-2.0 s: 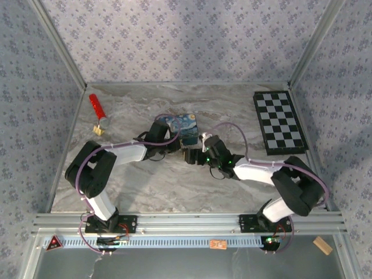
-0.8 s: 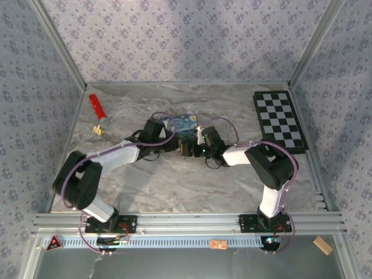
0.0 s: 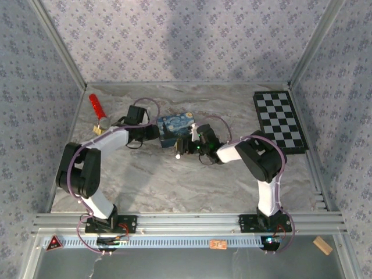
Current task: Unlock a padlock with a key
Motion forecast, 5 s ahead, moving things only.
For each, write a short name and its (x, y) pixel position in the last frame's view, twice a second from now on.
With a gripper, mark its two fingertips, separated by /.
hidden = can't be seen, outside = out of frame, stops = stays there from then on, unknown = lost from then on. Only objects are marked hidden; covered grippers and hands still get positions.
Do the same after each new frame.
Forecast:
blue Starry Night tin box: (176, 130) (178, 129) (180, 129) (181, 129) (181, 129) (180, 129) (179, 128) (178, 127) (180, 128) (183, 130) (185, 131)
small black padlock: (178, 148) (180, 148) (182, 148) (183, 148) (181, 148) (180, 148) (180, 148) (180, 147) (181, 148) (185, 149) (188, 150)
robot's left gripper: (152, 133)/(158, 132) (154, 130)/(160, 129) (155, 130)/(162, 129) (155, 132)/(161, 130) (155, 133)/(160, 131) (155, 133)/(160, 131) (154, 134)/(160, 132) (155, 135)/(160, 133) (156, 139)/(161, 137) (153, 140)/(159, 138) (177, 120)/(185, 120)
robot's right gripper: (177, 146)/(183, 146) (175, 145)/(178, 145) (180, 143)/(181, 143) (181, 143)/(183, 143) (184, 147)/(185, 147) (181, 143)/(185, 144) (181, 142)/(183, 143) (180, 142)/(182, 143) (184, 143)/(184, 143) (190, 145)/(191, 146) (192, 146)/(192, 146)

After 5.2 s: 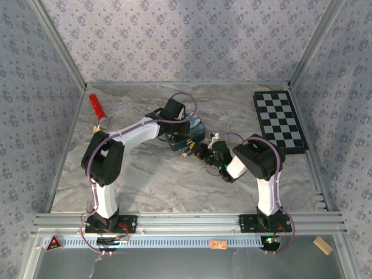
blue Starry Night tin box: (185, 131) (185, 131) (185, 131) (180, 124) (177, 117) (177, 114) stops
small black padlock: (188, 150) (191, 148) (194, 145) (212, 146) (223, 154) (224, 162) (220, 163) stops
small silver keys: (184, 155) (185, 153) (188, 151) (209, 151) (221, 160) (223, 168) stops
robot's left gripper: (180, 126)/(188, 126) (179, 126)/(186, 126) (178, 126)/(184, 125) (173, 119)/(179, 119) (171, 108)/(177, 109) (171, 107)/(178, 107) (164, 113)/(171, 113) (151, 120)/(160, 120) (137, 125)/(149, 125) (120, 126)/(139, 126) (102, 136)/(124, 130)
robot's right gripper: (193, 146)/(193, 146) (195, 144)/(196, 144) (199, 142)/(199, 142) (213, 138)/(213, 139) (226, 153)/(226, 153) (226, 159)/(226, 159) (219, 158)/(220, 158) (216, 158)/(220, 158) (221, 147)/(235, 145) (248, 133)/(269, 134) (252, 140)/(274, 144)

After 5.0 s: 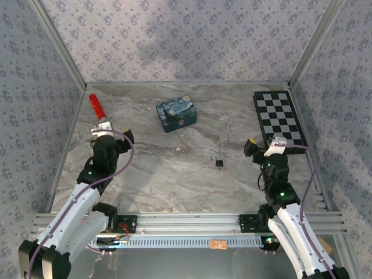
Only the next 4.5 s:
robot's left gripper: (103, 136)/(125, 130) (87, 144)/(108, 135) (102, 136)/(123, 133) (106, 135)/(126, 135) (105, 132)/(125, 131) stops
robot's right gripper: (252, 140)/(274, 144) (251, 140)/(273, 143) (246, 139)/(266, 138) (248, 135)/(268, 133) (246, 139)/(266, 138) (248, 134)/(268, 134) stops

